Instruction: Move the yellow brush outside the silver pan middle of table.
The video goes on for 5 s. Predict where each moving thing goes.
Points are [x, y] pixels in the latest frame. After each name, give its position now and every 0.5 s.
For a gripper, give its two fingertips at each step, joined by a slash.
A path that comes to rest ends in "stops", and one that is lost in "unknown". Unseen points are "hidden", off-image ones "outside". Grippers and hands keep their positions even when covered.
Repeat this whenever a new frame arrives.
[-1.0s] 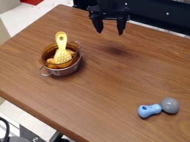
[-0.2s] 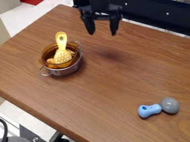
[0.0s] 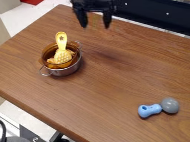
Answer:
yellow brush: [62, 52] [62, 52] [62, 52] [62, 52] [62, 52] [62, 52] [62, 52] [62, 52] [60, 53] [61, 42] [64, 22]
black robot gripper: [84, 28]/[107, 28] [65, 24]/[88, 25] [48, 37]/[71, 36] [47, 40]/[71, 40] [48, 44]/[70, 43] [49, 48]/[70, 47] [50, 52]/[71, 51] [52, 55]/[70, 54] [55, 54]/[66, 53] [56, 43]/[67, 43] [59, 22]/[72, 21]

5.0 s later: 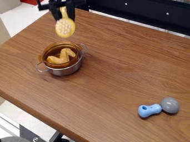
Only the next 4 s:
yellow brush: [64, 22] [88, 21] [95, 33] [97, 49] [99, 65] [95, 71] [91, 77] [90, 82] [90, 83]
black robot gripper: [59, 22]/[72, 21] [83, 21]/[96, 22] [92, 32]/[101, 35] [97, 49]/[100, 53] [102, 66]/[99, 71] [98, 72]/[96, 78] [94, 78]/[92, 84] [94, 76]/[92, 88] [96, 63]/[97, 77]

